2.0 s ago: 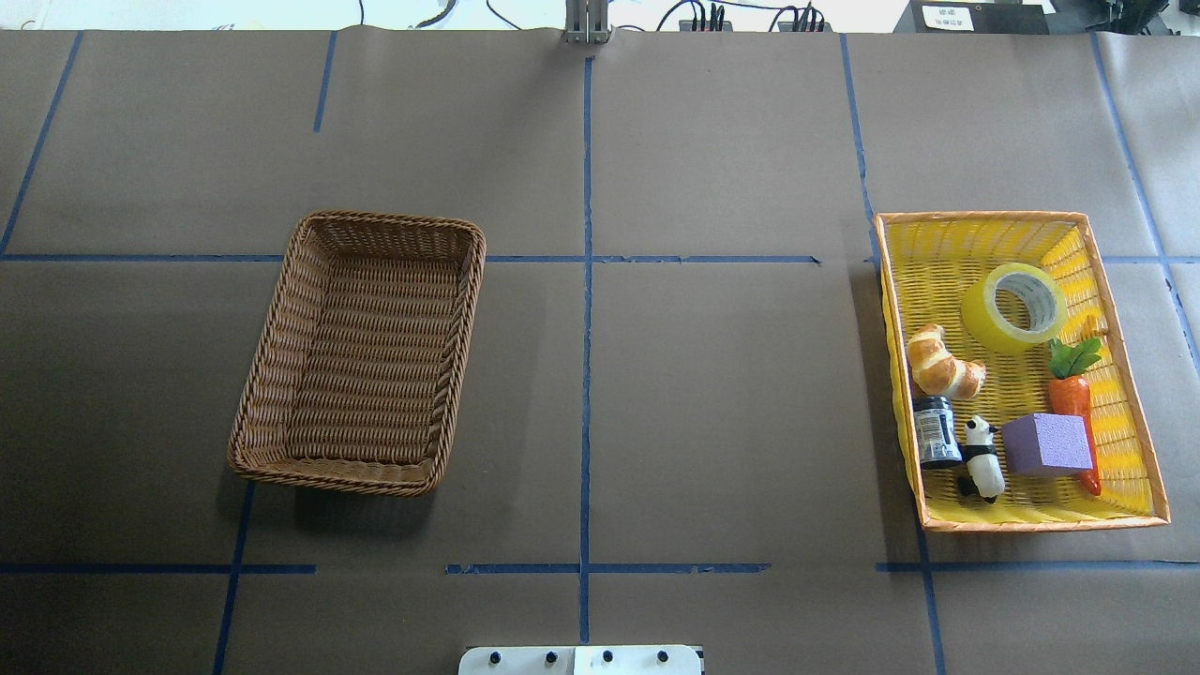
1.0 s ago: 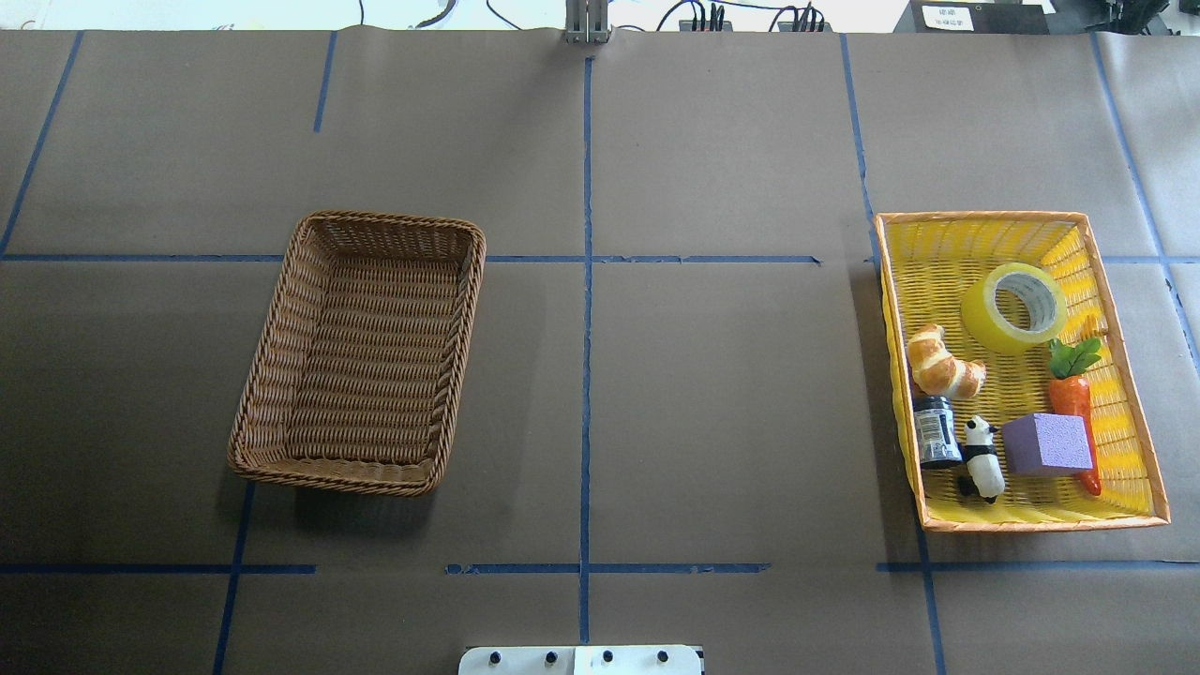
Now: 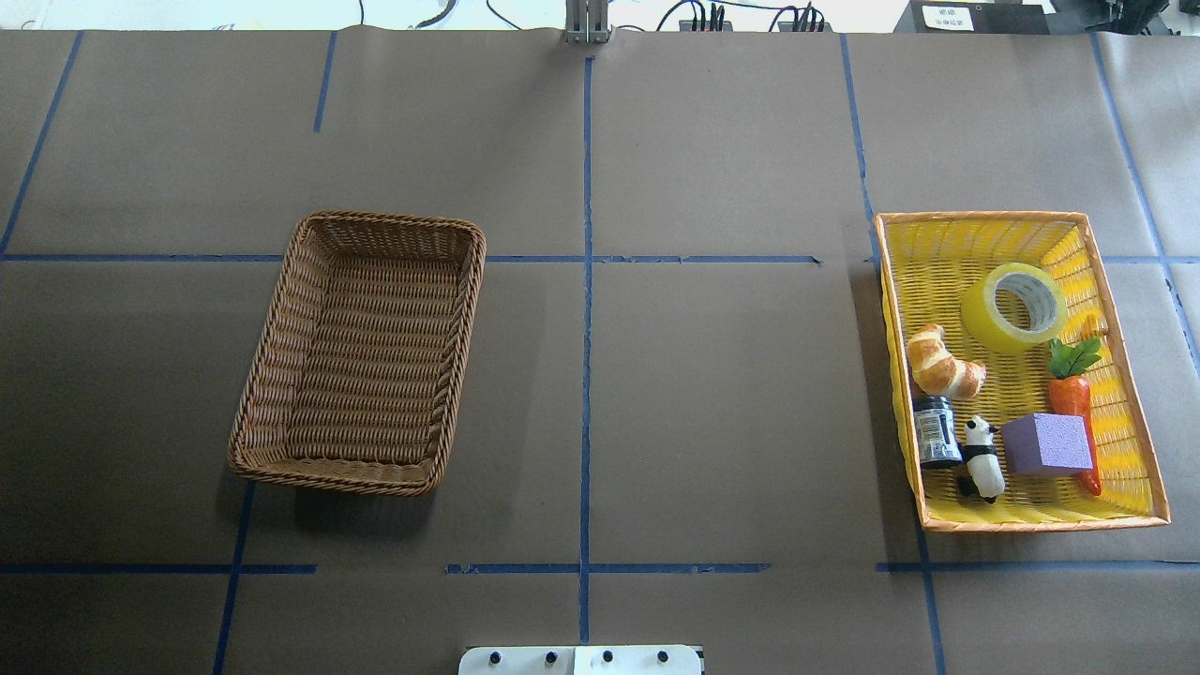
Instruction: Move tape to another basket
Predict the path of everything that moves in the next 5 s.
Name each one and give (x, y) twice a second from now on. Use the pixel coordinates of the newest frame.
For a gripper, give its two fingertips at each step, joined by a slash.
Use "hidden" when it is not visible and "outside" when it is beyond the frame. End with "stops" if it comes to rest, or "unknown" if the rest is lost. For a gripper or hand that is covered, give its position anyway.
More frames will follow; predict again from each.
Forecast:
yellow tape roll: (1014, 308) (1014, 308) (1014, 308) (1014, 308) (1013, 308) (1009, 308) (1006, 308) (921, 238) (859, 231) (779, 253) (740, 289)
robot's left gripper: outside outside outside outside outside outside outside outside (127, 181)/(186, 151) (279, 186)/(336, 149) (423, 216)/(457, 146)
robot's right gripper: outside (1096, 274)/(1156, 267) (1044, 288)/(1103, 278) (1025, 295)/(1078, 286) (1024, 301)/(1070, 293) (1026, 308)/(1054, 303) (1021, 293)/(1033, 291) (951, 241)/(964, 240) (862, 244)/(874, 247) (784, 283)/(794, 291) (756, 318)/(764, 326)

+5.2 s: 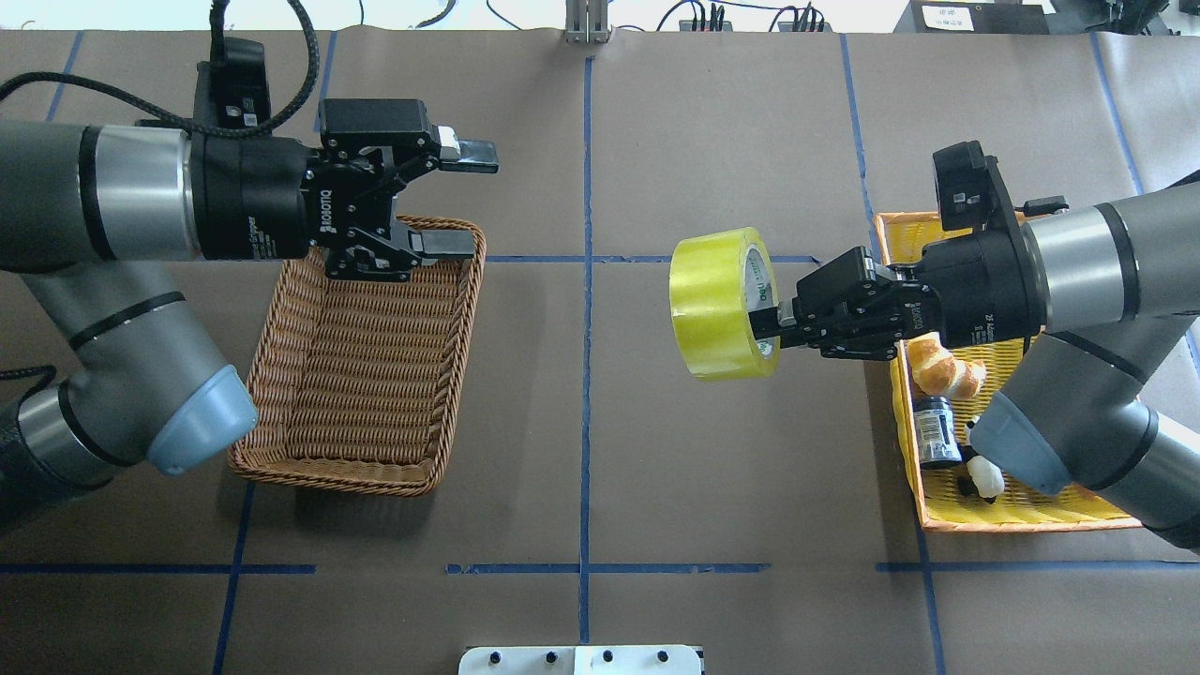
yellow tape roll: (724, 304) (694, 316) (648, 334) (632, 351) (623, 357) (614, 362) (610, 361) (594, 353) (544, 323) (501, 287) (416, 286)
robot's left gripper: (476, 239)/(497, 159) (521, 282)/(523, 192) (566, 323)/(557, 232) (581, 327)/(572, 234) (593, 342)/(585, 251) (611, 341)/(604, 261) (627, 309)/(626, 306) (612, 307)/(612, 307) (552, 267)/(552, 267) (511, 256)/(512, 255) (443, 258)/(443, 257)
robot's right gripper: (748, 326)/(755, 336) (703, 347)/(705, 359) (667, 363)/(669, 376) (651, 382)/(653, 395) (640, 384)/(642, 397) (634, 392)/(637, 405) (631, 382)/(635, 403) (650, 355)/(658, 417) (731, 330)/(734, 390) (823, 227)/(842, 289) (895, 195)/(931, 244)

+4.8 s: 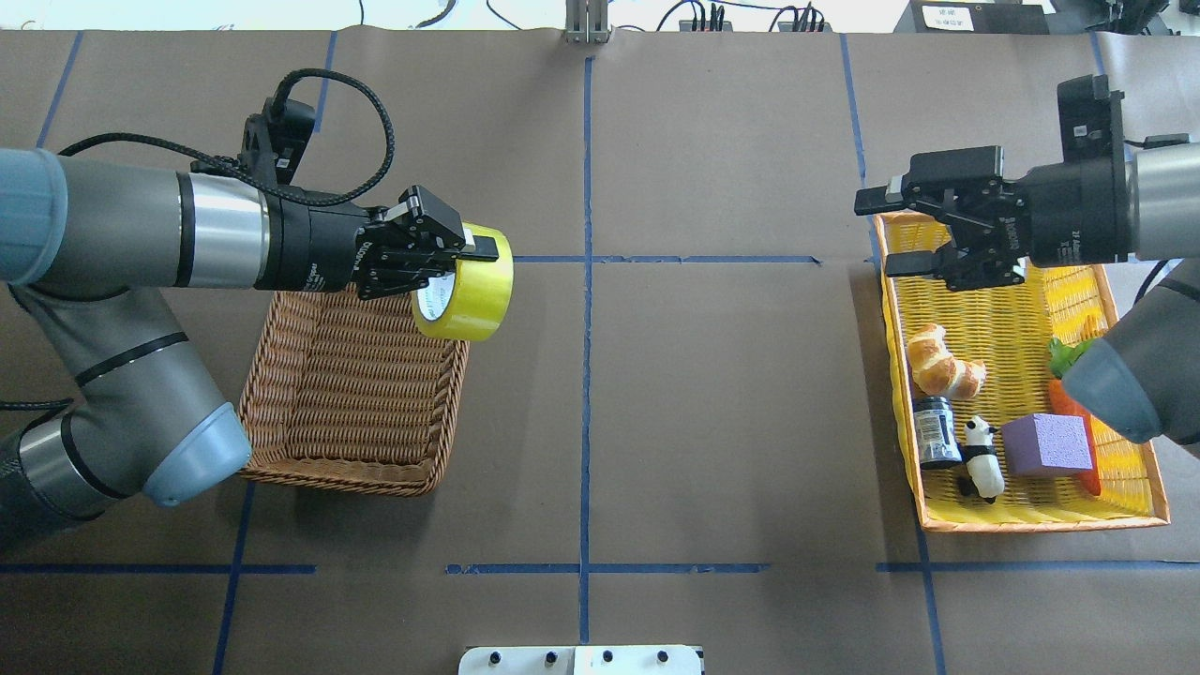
yellow tape roll: (463, 283) (371, 296) (369, 341) (363, 346) stops
robot's left gripper: (474, 253)/(474, 253) (409, 275)/(409, 275) (409, 330)/(410, 330) (403, 340)/(403, 340) (402, 344)/(404, 344) (384, 335)/(417, 330) (243, 226)/(326, 228) outside/(33, 161) outside outside outside
robot's right gripper: (870, 200)/(900, 255) (909, 194)/(948, 240) (911, 198)/(952, 244) (912, 201)/(953, 247) (910, 201)/(950, 246) (910, 193)/(951, 240) (969, 183)/(1022, 215) (1154, 244)/outside outside outside outside

